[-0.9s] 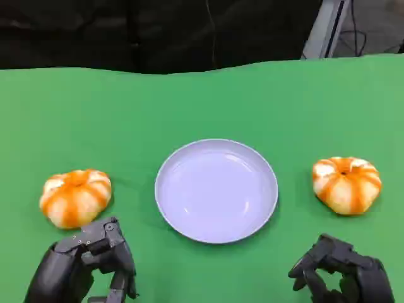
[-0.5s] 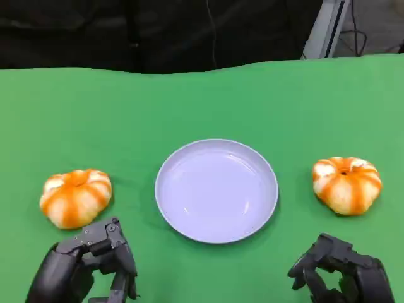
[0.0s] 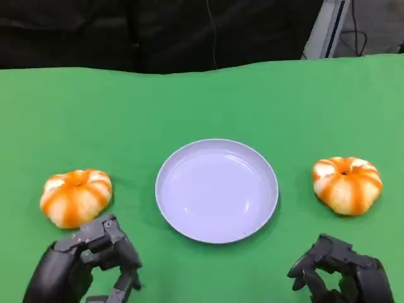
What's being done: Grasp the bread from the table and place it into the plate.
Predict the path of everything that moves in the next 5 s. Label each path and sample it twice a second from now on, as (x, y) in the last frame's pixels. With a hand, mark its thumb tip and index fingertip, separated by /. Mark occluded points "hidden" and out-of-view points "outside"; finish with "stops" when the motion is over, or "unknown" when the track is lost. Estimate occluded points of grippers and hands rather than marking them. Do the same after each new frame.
orange and white bread bun: (76, 198) (76, 198) (76, 198) (76, 198) (78, 198) (79, 198) (79, 195) (75, 191) (72, 186) (78, 177) (109, 167)
left robot hand: (130, 273)/(139, 288) (133, 271)/(146, 225) (118, 233)/(128, 175) (103, 211)/(108, 158) (100, 209)/(102, 163) (102, 207)/(102, 170) (104, 200)/(107, 182) (102, 198)/(103, 188) (99, 195)/(99, 189) (100, 188)/(102, 184) (128, 180)/(131, 177)

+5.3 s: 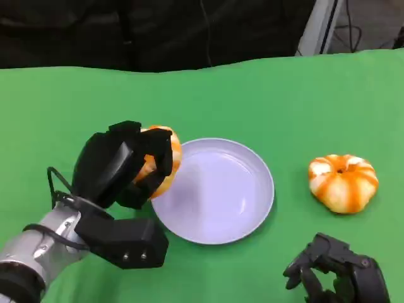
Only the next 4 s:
orange and white bread bun: (146, 162) (164, 170) (181, 178) (198, 181) (207, 185) (213, 191) stops
left robot hand: (162, 175)/(167, 174) (177, 182)/(184, 180) (193, 189)/(200, 187) (210, 190)/(217, 190) (220, 194)/(226, 192) (225, 203)/(241, 169) (225, 210)/(242, 145) (215, 211)/(226, 138) (164, 207)/(173, 160)

